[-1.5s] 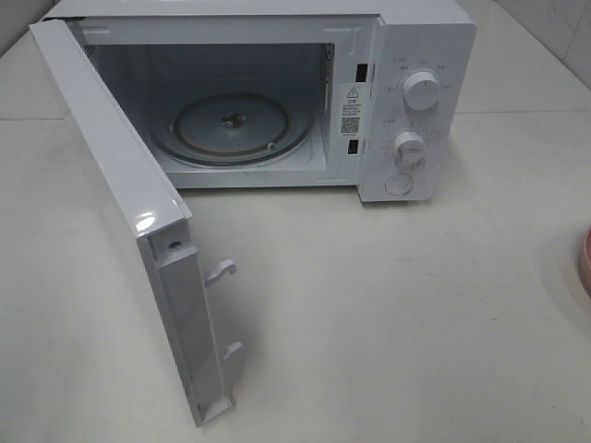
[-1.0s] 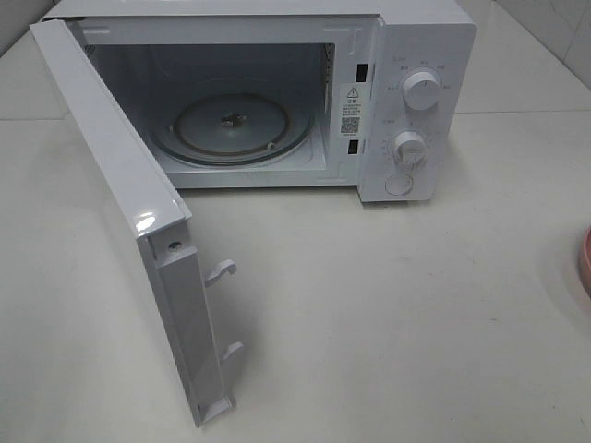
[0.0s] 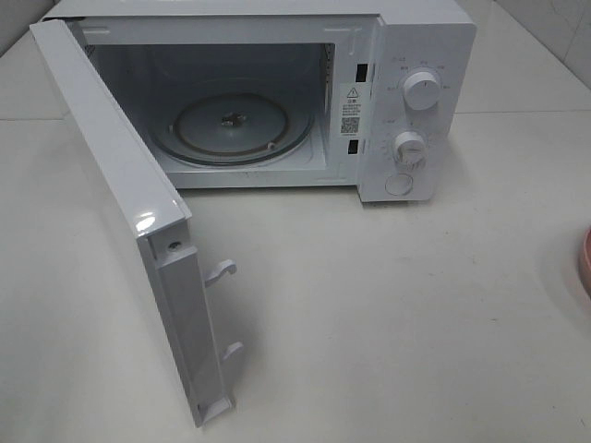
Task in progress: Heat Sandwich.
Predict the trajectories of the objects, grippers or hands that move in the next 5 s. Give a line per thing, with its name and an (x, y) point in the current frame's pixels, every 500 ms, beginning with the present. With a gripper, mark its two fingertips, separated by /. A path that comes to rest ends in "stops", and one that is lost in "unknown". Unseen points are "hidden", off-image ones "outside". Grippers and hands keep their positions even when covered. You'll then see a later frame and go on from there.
white microwave door: (129, 207) (129, 207) (129, 207) (129, 207) (129, 207) (129, 207) (143, 202) (175, 168) (212, 128) (219, 120) (219, 117)
black robot gripper: outside outside outside outside outside (44, 161)/(47, 219) (90, 177)/(102, 233) (160, 148)/(180, 199) (234, 106)/(262, 152) (289, 89)/(321, 132) (314, 91)/(346, 131)

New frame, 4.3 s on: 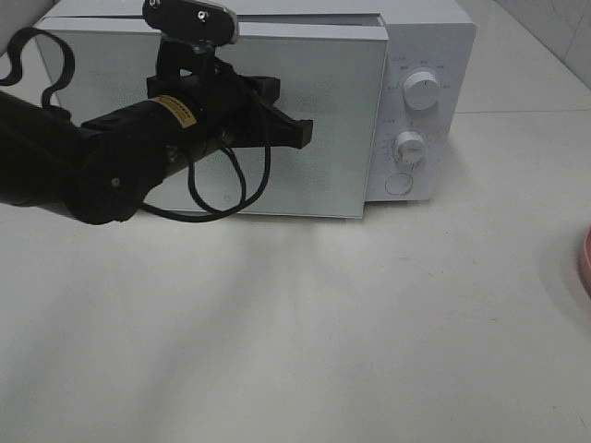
black robot gripper: (279, 89)/(311, 132) (304, 90)/(336, 132) (328, 92)/(361, 131) (337, 100)/(370, 139) (342, 111)/(376, 149) (347, 121)/(381, 160) (335, 201)/(342, 243) (245, 217)/(245, 268) (118, 166)/(128, 226) outside outside

